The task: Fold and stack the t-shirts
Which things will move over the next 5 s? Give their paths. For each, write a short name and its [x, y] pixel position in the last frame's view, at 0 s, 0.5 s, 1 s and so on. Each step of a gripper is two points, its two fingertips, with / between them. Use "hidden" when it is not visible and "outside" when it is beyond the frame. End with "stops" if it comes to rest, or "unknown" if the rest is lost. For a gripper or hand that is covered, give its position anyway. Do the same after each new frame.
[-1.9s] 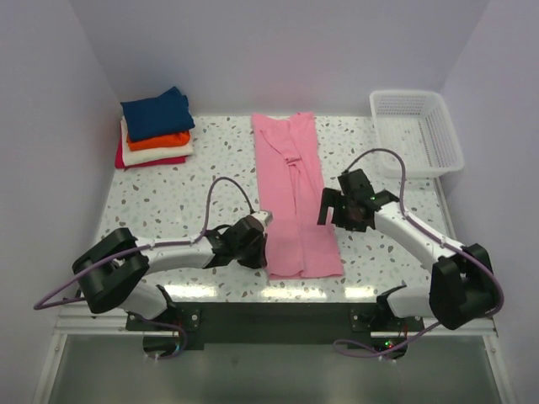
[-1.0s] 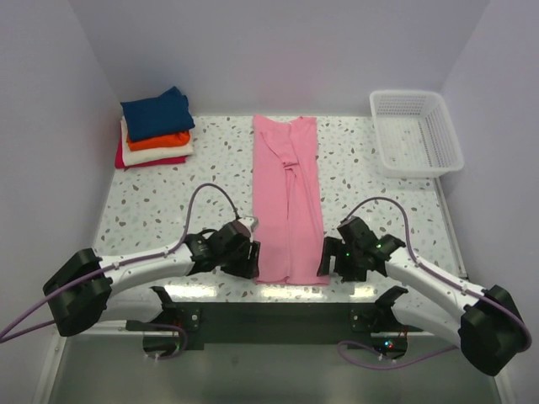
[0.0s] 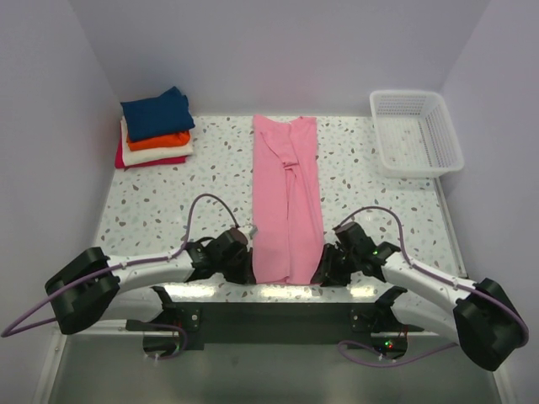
pink t-shirt: [288, 200] [287, 202] [286, 203] [287, 206] [290, 205] [289, 192] [289, 184] [289, 179] stops
robot's left gripper: [254, 282]/[254, 282] [252, 283]/[252, 283] [250, 284]/[250, 284] [248, 284]/[248, 284] [257, 266]/[257, 266] [260, 231]/[260, 231] [262, 202]/[262, 202] [262, 188]/[262, 188] [262, 182]/[263, 182] [249, 175]/[263, 173] [272, 188]/[273, 188]
robot's right gripper: [312, 283]/[320, 286] [315, 280]/[331, 287] [315, 280]/[320, 283] [325, 287]/[325, 287] [326, 265]/[327, 265] [316, 224]/[317, 225] [315, 195]/[316, 195] [312, 179]/[312, 179] [309, 171]/[310, 171] [308, 163]/[322, 168] [298, 175]/[307, 176]

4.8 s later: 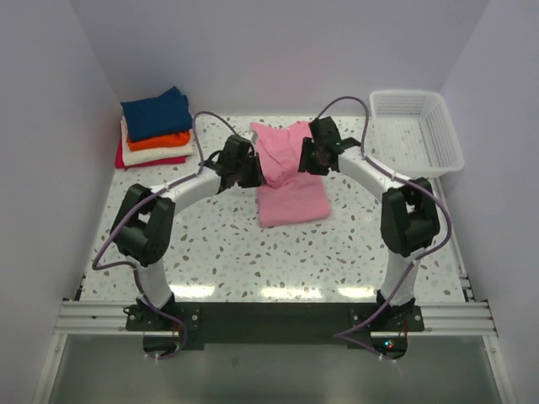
robot's left gripper: [264, 183]/[266, 183] [276, 185]/[277, 185] [269, 175]/[270, 175] [269, 174]/[270, 174] [268, 174]/[269, 174] [267, 174]/[267, 174] [261, 172]/[263, 172] [270, 166]/[273, 166] [281, 185]/[283, 185] [273, 177]/[275, 177] [270, 173]/[276, 173]
robot's right gripper: [301, 170]/[312, 172] [301, 175]/[309, 176] [310, 171]/[322, 174] [310, 166]/[320, 167] [312, 164]/[314, 165] [317, 165]/[317, 165] [318, 164]/[323, 165] [307, 170]/[323, 172] [303, 205]/[317, 207] [305, 208]/[318, 210] [307, 216]/[321, 218]

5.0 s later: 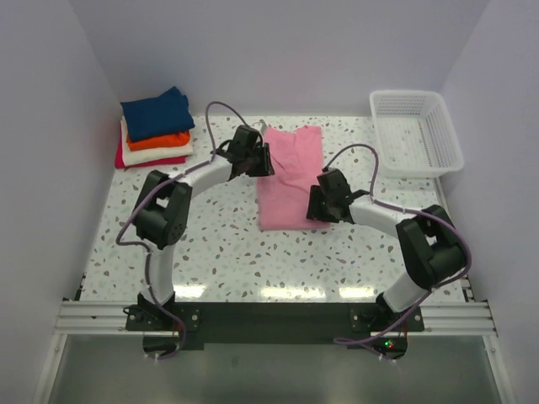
pink t-shirt: [291, 179] [296, 185] [296, 186] [287, 192] [284, 202] [285, 203] [286, 204] [285, 204] [285, 206] [287, 223] [288, 225]
robot's left gripper: [268, 173]/[274, 173] [267, 218]/[273, 218] [264, 224]/[267, 224] [248, 240]/[251, 240] [237, 246]/[251, 245] [246, 252]/[257, 251] [248, 254]/[253, 253] [249, 255]/[251, 254] [249, 256]/[249, 256] [244, 266]/[244, 266] [246, 271]/[246, 271]
robot's right gripper: [307, 216]/[321, 218] [317, 217]/[332, 221] [327, 234]/[333, 235] [311, 241]/[313, 241] [317, 256]/[325, 257] [320, 260]/[329, 262] [318, 255]/[329, 258] [314, 253]/[321, 255] [317, 256]/[317, 256] [322, 274]/[322, 274] [326, 274]/[326, 274]

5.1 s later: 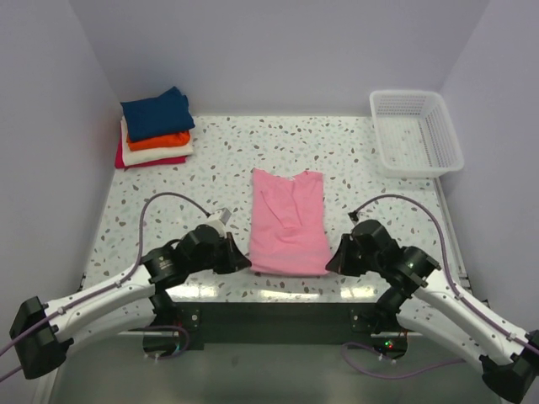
pink t-shirt: [289, 224] [288, 207] [286, 187] [286, 183] [285, 183] [284, 185] [283, 192] [278, 198] [275, 197] [276, 198] [265, 188]
robot's left gripper: [250, 263]/[250, 263] [257, 213]/[257, 213] [257, 155]/[258, 155] [244, 151]/[254, 146] [262, 165]/[265, 164] [256, 164]/[258, 163] [248, 186]/[251, 184] [234, 188]/[250, 181] [236, 198]/[254, 193] [247, 197]/[256, 195] [239, 180]/[240, 180]
robot's right gripper: [328, 267]/[328, 267] [321, 219]/[321, 220] [310, 155]/[315, 157] [315, 155]/[331, 161] [298, 170]/[313, 173] [307, 175]/[319, 179] [307, 190]/[319, 192] [299, 197]/[310, 198] [295, 192]/[307, 193] [294, 188]/[306, 188] [298, 185]/[313, 187]

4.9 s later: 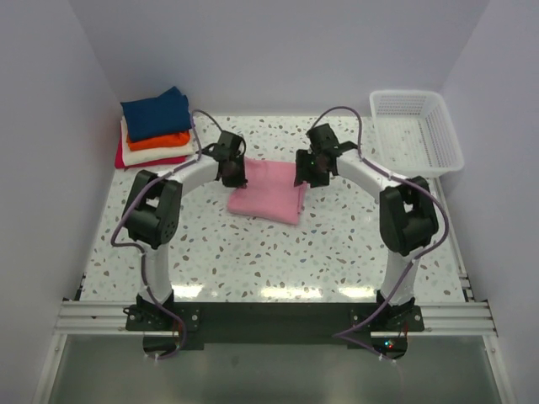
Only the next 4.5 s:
pink t-shirt: [268, 191] [242, 160] [219, 127] [207, 106] [198, 98] [182, 92] [170, 98] [161, 108] stops
robot's left gripper: [243, 186]/[244, 186] [218, 149]/[218, 149] [200, 112]/[201, 112] [188, 90]/[188, 90] [178, 85]/[179, 85] [159, 78]/[159, 78] [145, 96]/[145, 96] [117, 111]/[140, 106] [117, 108]/[145, 99] [184, 159]/[214, 155]
robot's right gripper: [296, 184]/[310, 186] [303, 204]/[318, 206] [305, 215]/[319, 216] [300, 214]/[314, 215] [294, 214]/[308, 214] [291, 215]/[303, 215] [288, 217]/[300, 216] [287, 218]/[300, 218] [287, 212]/[302, 211] [300, 203]/[318, 202]

